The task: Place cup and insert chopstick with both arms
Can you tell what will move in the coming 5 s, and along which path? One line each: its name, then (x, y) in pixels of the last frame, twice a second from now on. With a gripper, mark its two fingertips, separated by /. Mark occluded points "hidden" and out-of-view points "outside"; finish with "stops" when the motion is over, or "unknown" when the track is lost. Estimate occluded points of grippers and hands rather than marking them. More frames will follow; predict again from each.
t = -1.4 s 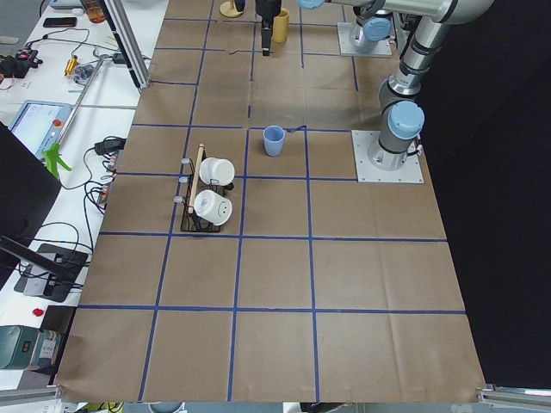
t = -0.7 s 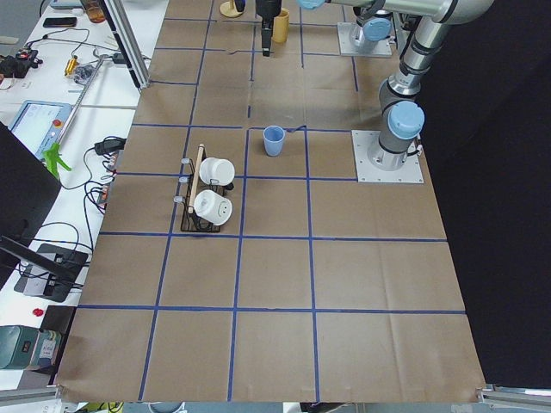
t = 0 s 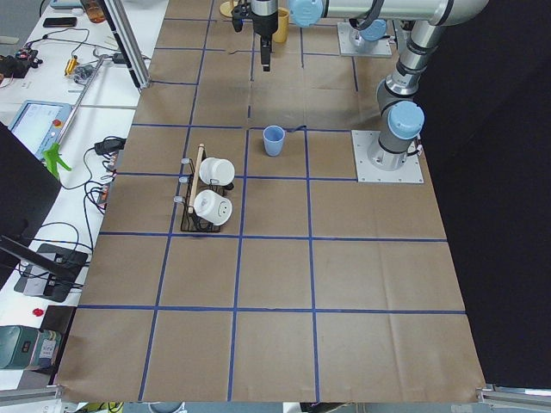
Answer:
light blue cup: (274, 141) (274, 141) (274, 141) (272, 139) (268, 131) (263, 124) (252, 91) (251, 78) stops
right gripper: (266, 71)/(266, 67) (270, 95)/(270, 90) (274, 118)/(274, 113) (275, 131)/(275, 127) (269, 122)/(269, 118) (263, 113)/(263, 109) (252, 80)/(252, 77) (251, 67)/(251, 65) (251, 64)/(251, 61) (251, 63)/(251, 59) (254, 54)/(254, 50)

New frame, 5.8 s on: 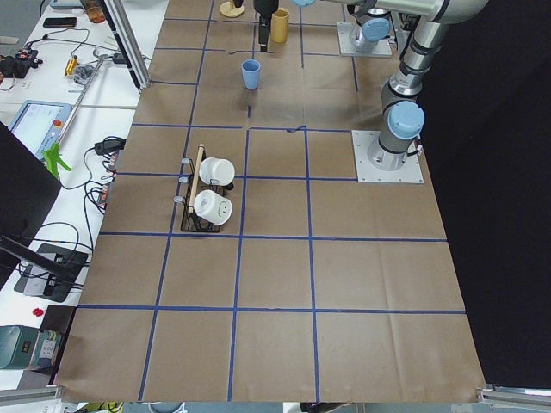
pink chopstick: hidden hidden (245, 34) (247, 39) (249, 45) (249, 51) (243, 58) stops
left gripper: outside outside (242, 11)/(242, 9) (243, 18)/(243, 15) (243, 24)/(243, 22) (242, 29)/(242, 26) (236, 26)/(236, 22) outside outside outside outside

